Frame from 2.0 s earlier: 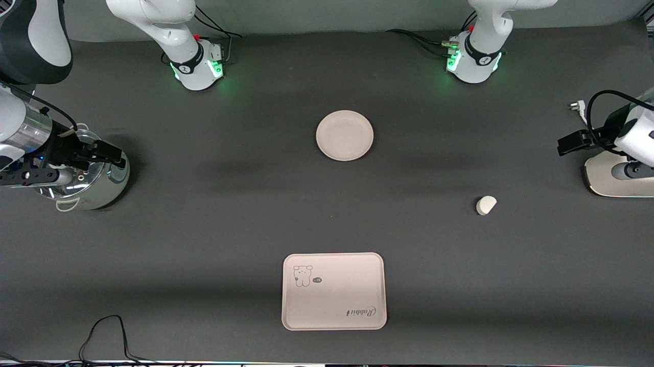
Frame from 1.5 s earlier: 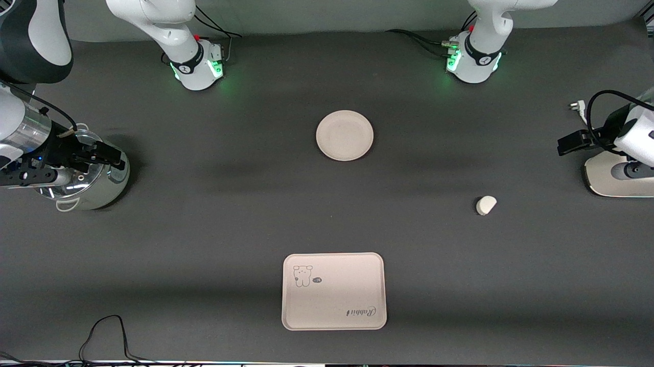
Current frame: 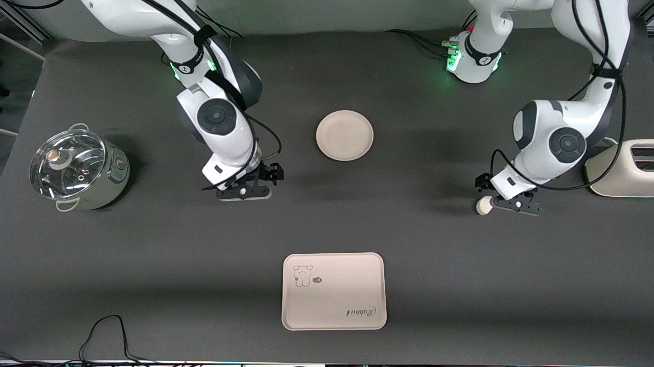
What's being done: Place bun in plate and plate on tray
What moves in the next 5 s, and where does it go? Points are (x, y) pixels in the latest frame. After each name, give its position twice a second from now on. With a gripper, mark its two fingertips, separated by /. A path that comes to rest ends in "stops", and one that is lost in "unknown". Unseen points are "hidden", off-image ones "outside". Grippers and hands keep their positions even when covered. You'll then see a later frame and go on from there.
white bun: (486, 205) (486, 205) (486, 205) hidden hidden (502, 172) (456, 160) hidden hidden hidden hidden
robot's left gripper: (481, 190)/(510, 196) (479, 197)/(505, 208) (475, 197)/(498, 206) (478, 202)/(491, 208) (488, 199)/(500, 204) (498, 165)/(512, 170) (400, 144)/(414, 146) (349, 139)/(361, 139) (340, 131)/(351, 130) (338, 133)/(353, 132) (340, 140)/(366, 136)
robot's right gripper: (243, 185)/(274, 183) (255, 176)/(285, 173) (257, 164)/(287, 158) (248, 159)/(278, 154) (256, 157)/(286, 152) (266, 158)/(294, 153) (274, 157)/(300, 152) (277, 156)/(302, 150) (271, 158)/(296, 152) (272, 157)/(296, 151) (282, 151)/(306, 145)

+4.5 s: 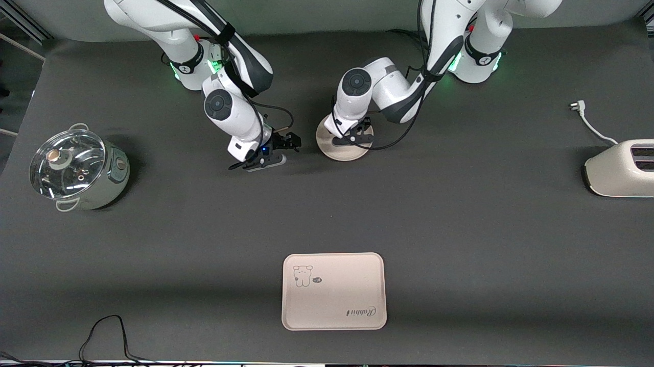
white bun: hidden hidden hidden (348, 136) (349, 139) (349, 152) (344, 201) (340, 258) (338, 276) stops
round beige plate: (344, 136) (344, 136) (344, 136) (345, 136) (347, 139) (347, 152) (341, 201) (337, 257) (335, 276) stops
robot's left gripper: (338, 134)/(354, 132) (343, 142)/(369, 137) (429, 170)/(461, 165) (535, 162)/(572, 159) (564, 144)/(607, 138) (564, 146)/(608, 141) (556, 148)/(597, 143) stops
robot's right gripper: (272, 156)/(297, 150) (284, 151)/(307, 145) (301, 143)/(323, 137) (313, 140)/(329, 135) (323, 140)/(324, 139) (315, 147)/(316, 147) (310, 202)/(312, 202) (306, 262)/(307, 262) (305, 273)/(307, 273) (304, 280)/(305, 280) (304, 280)/(305, 280)

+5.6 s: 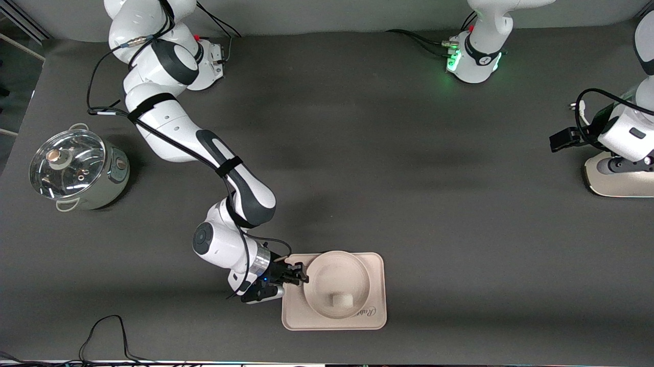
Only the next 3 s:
robot's left gripper: (554, 148)/(595, 143) (554, 148)/(595, 143) (554, 148)/(595, 143) (554, 148)/(595, 143) (556, 147)/(597, 142) (566, 140)/(607, 134) (566, 140)/(608, 134)
robot's right gripper: (298, 282)/(307, 280) (279, 286)/(303, 279) (227, 281)/(256, 273) (128, 247)/(164, 243) (87, 180)/(123, 178) (79, 155)/(116, 152) (78, 155)/(116, 152)

